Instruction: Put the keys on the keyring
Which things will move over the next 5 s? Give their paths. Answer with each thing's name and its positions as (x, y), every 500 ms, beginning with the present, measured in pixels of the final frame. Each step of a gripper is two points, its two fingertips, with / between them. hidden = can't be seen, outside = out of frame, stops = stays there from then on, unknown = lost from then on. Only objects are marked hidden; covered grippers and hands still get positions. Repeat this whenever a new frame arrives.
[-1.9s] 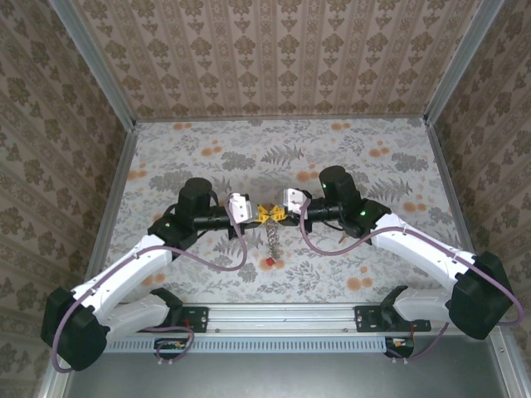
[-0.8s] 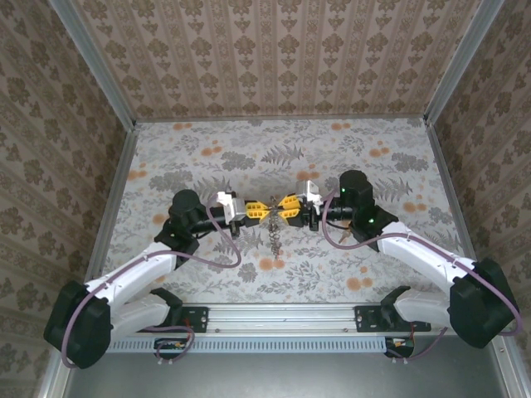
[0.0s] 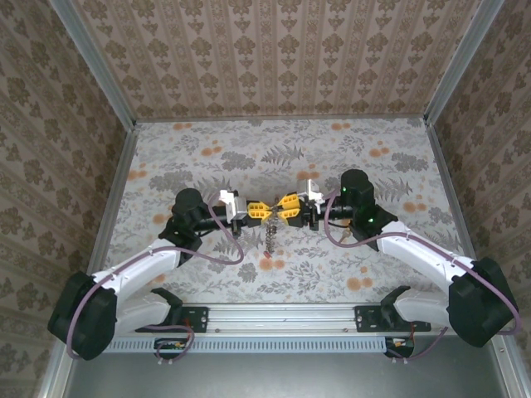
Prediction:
metal keyring with tagged keys: (272, 226) (273, 230) (273, 229) (274, 230) (274, 232) (275, 233) (275, 233) (273, 234) (272, 233) (272, 237) (272, 240)
robot's left gripper: (271, 212)/(271, 212) (271, 212)/(271, 212) (273, 211)/(273, 211) (273, 212)/(273, 212) (273, 214)/(273, 214) (273, 217)/(273, 217) (273, 217)/(273, 217) (273, 216)/(273, 216) (271, 210)/(272, 218) (269, 217)/(270, 224) (273, 224)/(273, 224)
robot's right gripper: (277, 214)/(277, 207) (276, 214)/(276, 208) (275, 216)/(275, 210) (275, 215)/(275, 210) (276, 217)/(276, 211) (276, 216)/(276, 209) (276, 217)/(276, 211) (276, 217)/(276, 213) (276, 217)/(276, 217) (276, 222)/(276, 221) (276, 224)/(276, 223)

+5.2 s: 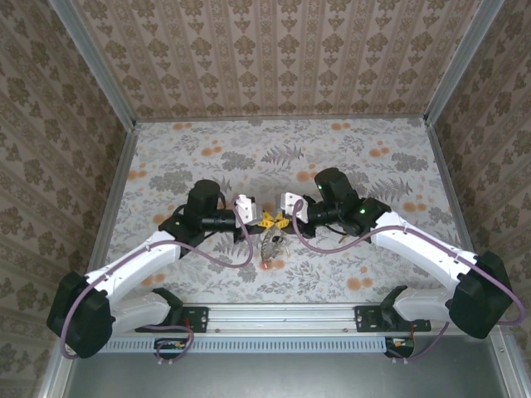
metal keyring with tagged keys: (272, 240) (273, 232) (273, 229) (272, 227) (273, 226) (275, 226) (279, 230) (283, 237) (283, 244) (278, 245) (279, 246)
robot's left gripper: (273, 223)/(273, 223) (273, 214)/(273, 214) (273, 211)/(273, 211) (273, 210)/(273, 210) (273, 209)/(273, 209) (273, 207)/(273, 208) (264, 206)/(268, 217) (265, 220)/(267, 229) (273, 220)/(275, 231) (273, 219)/(275, 229) (274, 208)/(277, 218)
robot's right gripper: (276, 224)/(277, 220) (278, 216)/(279, 209) (277, 214)/(277, 208) (279, 214)/(280, 209) (278, 214)/(279, 208) (276, 210)/(276, 207) (280, 214)/(280, 214) (283, 220)/(283, 219) (284, 227)/(284, 226) (281, 231)/(281, 230) (281, 232)/(281, 232)

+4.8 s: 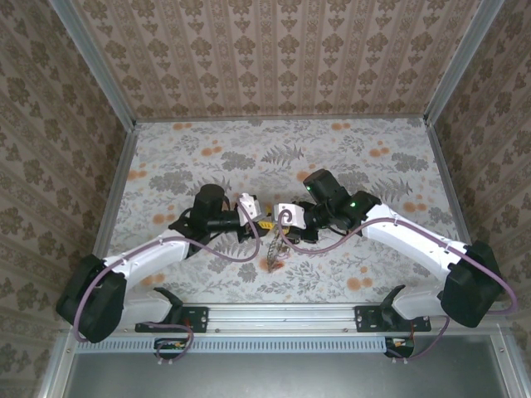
metal keyring with tagged keys: (278, 245) (280, 246) (276, 243) (273, 243) (276, 241) (278, 237) (277, 235) (279, 235) (280, 239) stops
robot's left gripper: (272, 215)/(274, 225) (274, 213)/(275, 220) (267, 225)/(269, 236) (274, 227)/(274, 231) (274, 225)/(274, 225) (276, 222)/(276, 222) (277, 219)/(277, 219) (276, 216)/(277, 220) (275, 219)/(276, 227) (274, 220)/(275, 228) (278, 225)/(278, 226)
robot's right gripper: (281, 232)/(281, 231) (282, 233)/(282, 232) (280, 230)/(280, 229) (277, 227)/(277, 226) (282, 227)/(282, 223) (281, 225)/(281, 219) (280, 223)/(280, 218) (280, 219)/(280, 218) (283, 222)/(283, 221) stops

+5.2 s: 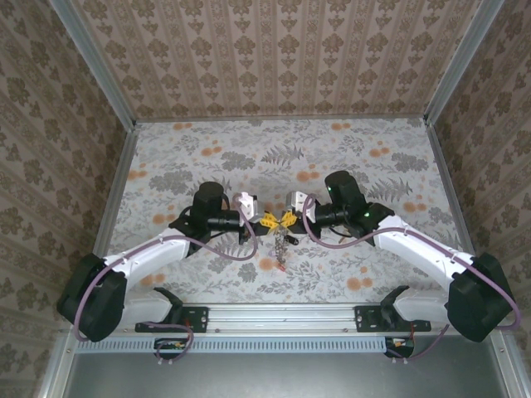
metal keyring with tagged keys: (281, 240) (282, 237) (282, 235) (283, 236) (283, 240) (281, 240) (279, 237) (279, 235) (283, 232) (287, 222) (281, 208)
robot's left gripper: (278, 225)/(278, 225) (280, 221)/(280, 221) (280, 218)/(280, 218) (278, 217)/(279, 223) (278, 224)/(278, 231) (280, 229)/(280, 229) (279, 224)/(279, 224) (281, 221)/(281, 221) (283, 217)/(283, 217) (284, 212)/(284, 212) (288, 206)/(288, 206)
robot's right gripper: (281, 224)/(281, 224) (283, 224)/(284, 219) (283, 219)/(283, 216) (285, 221)/(285, 221) (285, 225)/(285, 225) (283, 229)/(283, 228) (286, 226)/(286, 222) (284, 225)/(285, 218) (286, 223)/(286, 217) (286, 233)/(293, 211) (279, 225)/(290, 209)

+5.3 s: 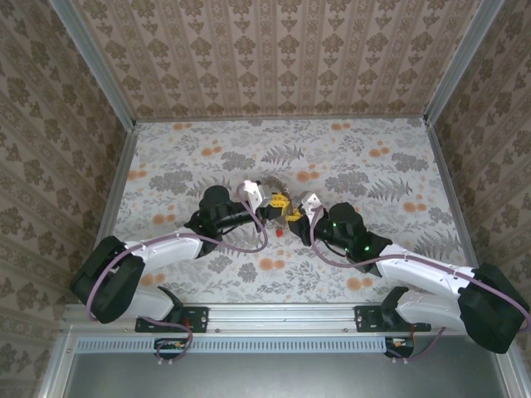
metal keyring with tagged keys: (278, 199) (280, 201) (282, 203) (283, 204) (284, 204) (284, 205) (288, 212) (288, 222) (289, 232) (292, 240) (289, 236)
robot's left gripper: (289, 202)/(289, 203) (289, 204)/(289, 204) (288, 206)/(288, 206) (287, 204)/(287, 204) (286, 203)/(287, 203) (285, 203)/(285, 204) (289, 199)/(289, 199) (290, 212)/(290, 212) (289, 220)/(289, 220) stops
robot's right gripper: (285, 218)/(288, 215) (293, 219)/(294, 217) (295, 221)/(295, 220) (292, 221)/(293, 220) (295, 219)/(296, 218) (293, 220)/(293, 219) (288, 218)/(289, 218) (293, 227)/(295, 217) (296, 224)/(298, 215) (292, 222)/(293, 217) (291, 220)/(291, 219)

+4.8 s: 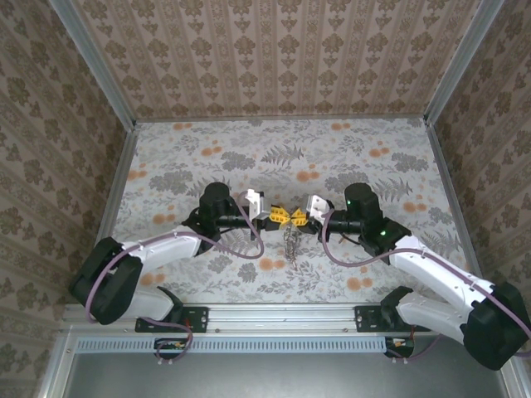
metal keyring with tagged keys: (291, 237) (285, 235) (282, 239) (281, 242) (282, 242) (282, 241) (281, 239) (282, 239) (280, 241) (274, 244) (274, 249)
robot's left gripper: (290, 219)/(290, 219) (286, 215)/(287, 223) (282, 221)/(283, 229) (285, 224)/(285, 226) (286, 226)/(286, 226) (283, 220)/(283, 220) (284, 220)/(284, 220) (283, 224)/(283, 224) (282, 227)/(282, 227) (278, 232)/(278, 232) (274, 237)/(274, 237)
robot's right gripper: (290, 221)/(291, 218) (291, 222)/(291, 222) (290, 225)/(290, 225) (289, 225)/(289, 225) (291, 227)/(291, 226) (292, 226)/(293, 219) (288, 228)/(290, 219) (294, 223)/(297, 213) (293, 232)/(294, 219) (287, 235)/(287, 234) (287, 238)/(287, 237)

